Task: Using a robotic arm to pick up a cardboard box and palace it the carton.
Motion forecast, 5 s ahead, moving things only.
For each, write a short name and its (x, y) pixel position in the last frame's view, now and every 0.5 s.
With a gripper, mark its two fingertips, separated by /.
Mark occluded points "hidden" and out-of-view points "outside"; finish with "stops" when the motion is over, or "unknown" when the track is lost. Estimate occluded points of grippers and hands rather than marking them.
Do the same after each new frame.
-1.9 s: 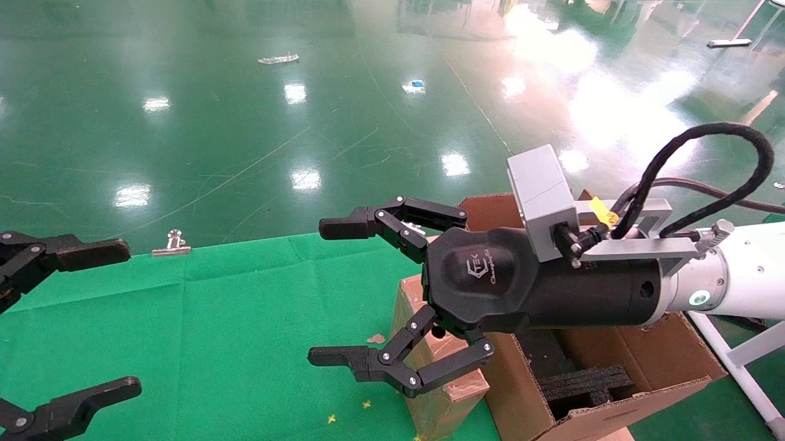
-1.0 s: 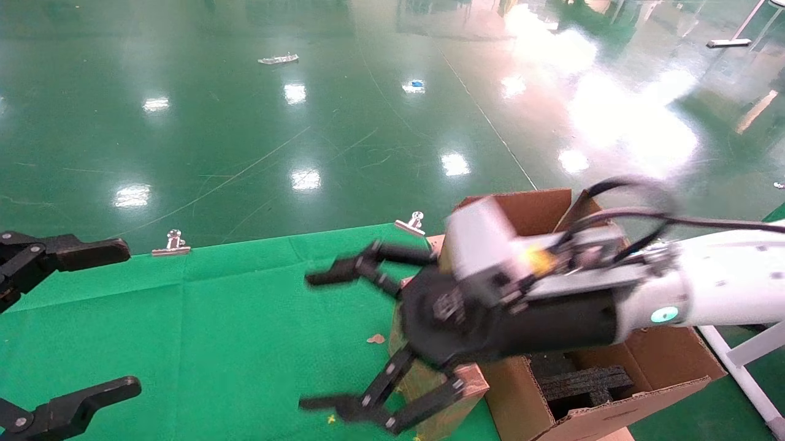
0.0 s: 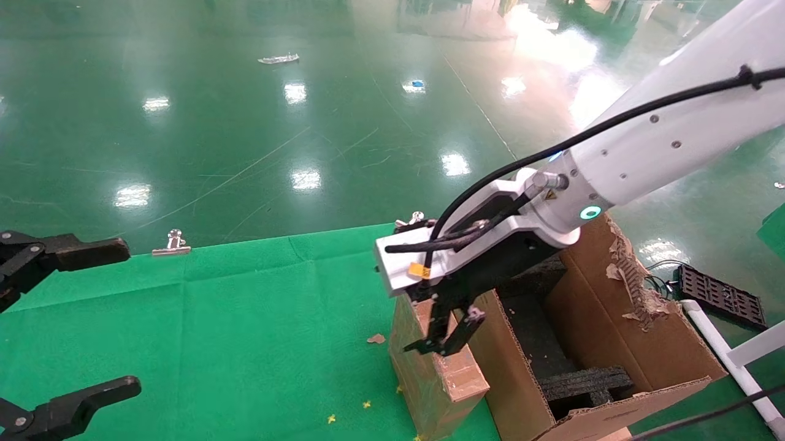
small taped cardboard box: (435, 360) (435, 360) (435, 360) (414, 362) (408, 362) (422, 361) (424, 362) (422, 363) (421, 365) (427, 361) (429, 361)
robot's right gripper: (406, 357)/(383, 296) (459, 356)/(432, 300) (468, 355)/(458, 298) (436, 360)/(463, 319) (429, 353)/(459, 317) (431, 351)/(462, 317) (424, 361)/(455, 327) (419, 354)/(451, 321) (419, 364)/(450, 330) (412, 350)/(444, 316) (413, 368)/(444, 333)

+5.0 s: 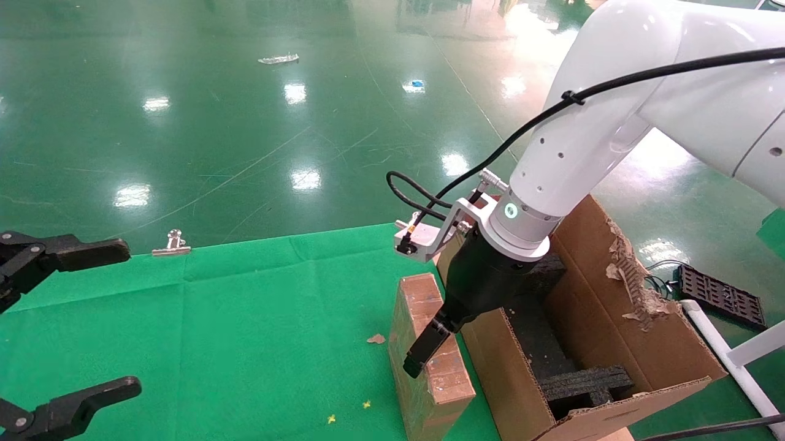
small taped cardboard box: (429, 361) (434, 359) (439, 354) (509, 291) (579, 228) (595, 243) (598, 278) (601, 312) (587, 319) stops
robot's left gripper: outside/(28, 310) outside/(30, 311) (50, 423)/(45, 321) (66, 388)/(62, 342) (68, 370)/(67, 357) (68, 376)/(66, 351) (59, 406)/(55, 330) (41, 437)/(36, 314) outside/(28, 310) stops
robot's right gripper: (413, 368)/(444, 333) (423, 372)/(450, 340) (424, 342)/(440, 323) (482, 168)/(491, 162) (585, 203)/(594, 200) (610, 269)/(618, 267) (627, 300)/(636, 299) (608, 317)/(616, 315) (588, 326)/(595, 324) (592, 321)/(599, 318) (589, 321)/(607, 315)

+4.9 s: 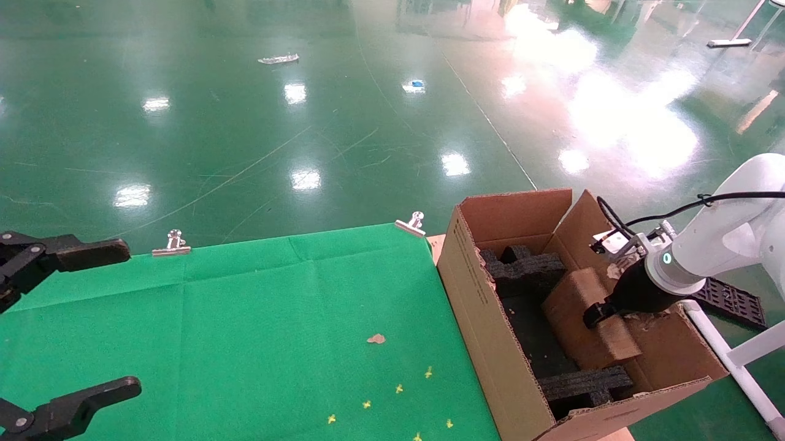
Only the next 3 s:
small taped cardboard box: (589, 321) (578, 328) (568, 334) stops
robot's right gripper: (591, 322)/(606, 317) (571, 275)/(599, 265) (572, 137)/(610, 122) (508, 128)/(541, 109) (416, 180)/(440, 152) (358, 234)/(375, 188) (330, 308)/(339, 231)

